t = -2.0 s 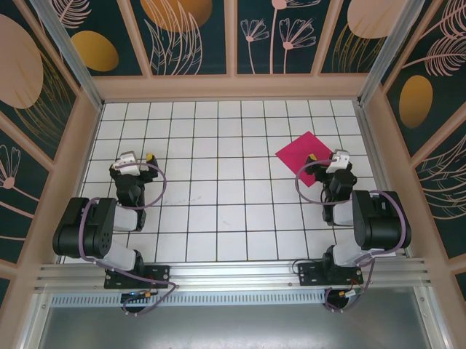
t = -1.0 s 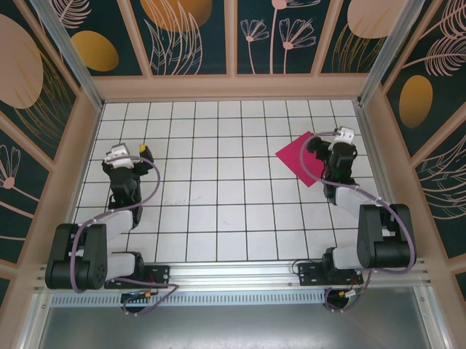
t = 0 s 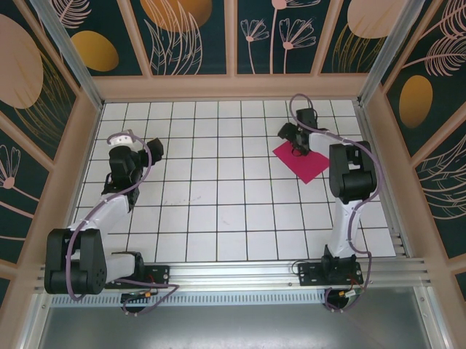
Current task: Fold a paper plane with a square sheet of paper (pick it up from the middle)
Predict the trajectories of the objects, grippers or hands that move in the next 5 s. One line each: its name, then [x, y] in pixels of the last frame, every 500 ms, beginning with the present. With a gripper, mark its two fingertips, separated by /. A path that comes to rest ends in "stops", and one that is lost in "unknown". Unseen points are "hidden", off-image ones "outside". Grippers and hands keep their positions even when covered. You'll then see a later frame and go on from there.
red square sheet of paper: [306, 156] [278, 169] [256, 181] [260, 187] [263, 192] [263, 192] [263, 192] [263, 192] [260, 190] [245, 181] [242, 181]
robot's left gripper: [132, 148]/[155, 140] [133, 150]/[156, 141] [135, 146]/[155, 134] [135, 152]/[156, 139] [135, 154]/[156, 141] [135, 155]/[156, 143] [136, 154]/[157, 142] [138, 154]/[159, 143] [142, 154]/[162, 143] [163, 159]/[177, 149] [179, 160]/[192, 152]
robot's right gripper: [284, 135]/[299, 146] [225, 165]/[244, 168] [223, 166]/[243, 170] [217, 178]/[236, 180] [225, 175]/[250, 177] [243, 182]/[268, 186] [248, 187]/[272, 191] [251, 189]/[272, 192] [253, 188]/[260, 189] [232, 173]/[236, 174] [244, 182]/[256, 185]

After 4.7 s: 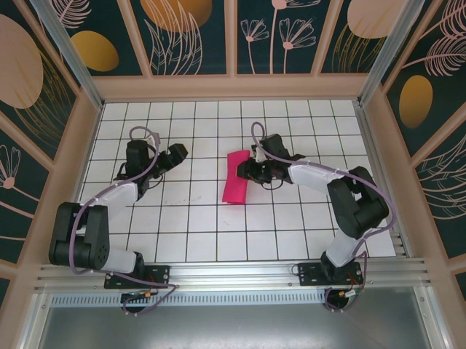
red square sheet of paper: [237, 177] [246, 184] stops
robot's left gripper: [172, 158]/[185, 150] [181, 161]/[194, 152] [199, 161]/[210, 154] [214, 166]/[220, 162] [223, 173]/[227, 171] [228, 176]/[230, 175] [229, 177]/[231, 176] [234, 178]/[235, 178] [237, 182]/[237, 181] stops
robot's right gripper: [237, 174]/[244, 177] [250, 181]/[262, 183] [250, 181]/[263, 184] [249, 182]/[264, 184] stops

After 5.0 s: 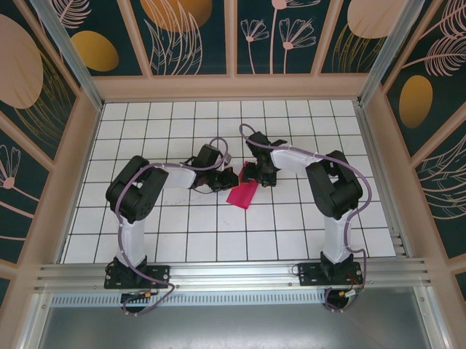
robot's right gripper: [248, 184]/[265, 186] [250, 178]/[266, 183] [249, 172]/[251, 173] [246, 184]/[247, 184] [250, 190]/[251, 190] [259, 185]/[260, 186] [248, 185]/[249, 185] [261, 183]/[262, 183] [253, 179]/[253, 179] [267, 167]/[268, 167] [257, 172]/[258, 172]

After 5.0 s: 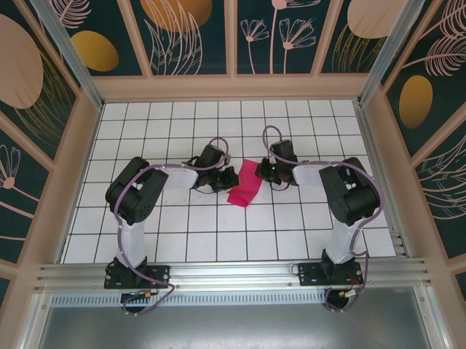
red square sheet of paper: [248, 182] [248, 182] [247, 183] [247, 183] [247, 183] [247, 184] [242, 182] [236, 185] [240, 187] stops
robot's left gripper: [237, 184]/[237, 184] [236, 184]/[237, 184] [236, 184]/[237, 184] [236, 184]/[237, 184] [236, 184]/[237, 184] [236, 184]/[237, 184] [233, 183]/[234, 183] [225, 182]/[226, 182] [237, 179]/[238, 178] [246, 198]/[246, 198] [244, 198]/[244, 198]
robot's right gripper: [257, 172]/[258, 173] [274, 161]/[275, 161] [250, 187]/[251, 187] [250, 197]/[250, 197] [245, 204]/[245, 204] [252, 208]/[252, 208] [251, 175]/[252, 175] [247, 175]/[247, 175] [259, 183]/[259, 183] [257, 185]/[257, 186] [254, 185]/[254, 185]

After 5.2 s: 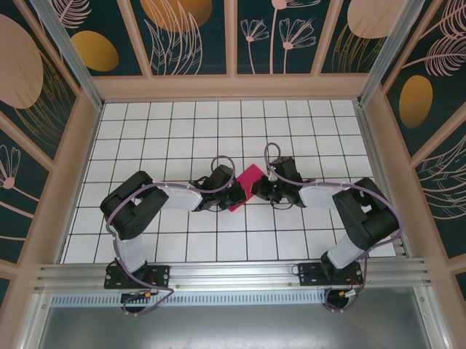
robot's left gripper: [244, 198]/[244, 198] [244, 198]/[244, 198] [244, 198]/[244, 198] [244, 198]/[244, 198] [243, 198]/[244, 198] [243, 198]/[244, 197] [244, 197]/[244, 197] [247, 190]/[247, 190] [245, 186]/[246, 186] [245, 190]/[246, 190] [243, 195]/[244, 195]
robot's right gripper: [252, 190]/[252, 190] [252, 194]/[252, 194] [262, 181]/[262, 181] [249, 191]/[249, 191] [254, 183]/[254, 183] [269, 167]/[269, 167] [255, 179]/[255, 179] [251, 180]/[251, 180] stops

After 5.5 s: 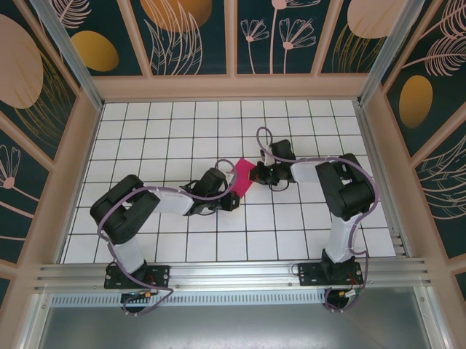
red square sheet of paper: [237, 181] [237, 181] [239, 180] [241, 182] [242, 187] stops
robot's left gripper: [238, 203]/[239, 203] [236, 206]/[237, 206] [220, 185]/[222, 185] [192, 182]/[203, 176] [193, 185]/[206, 177] [205, 191]/[218, 185] [218, 199]/[231, 192] [225, 205]/[237, 199] [224, 205]/[237, 198] [228, 204]/[239, 198] [233, 199]/[244, 194]
robot's right gripper: [250, 178]/[250, 178] [250, 178]/[250, 178] [252, 172]/[252, 172] [228, 174]/[231, 174] [229, 187]/[232, 187] [243, 171]/[249, 172] [249, 170]/[255, 172] stops

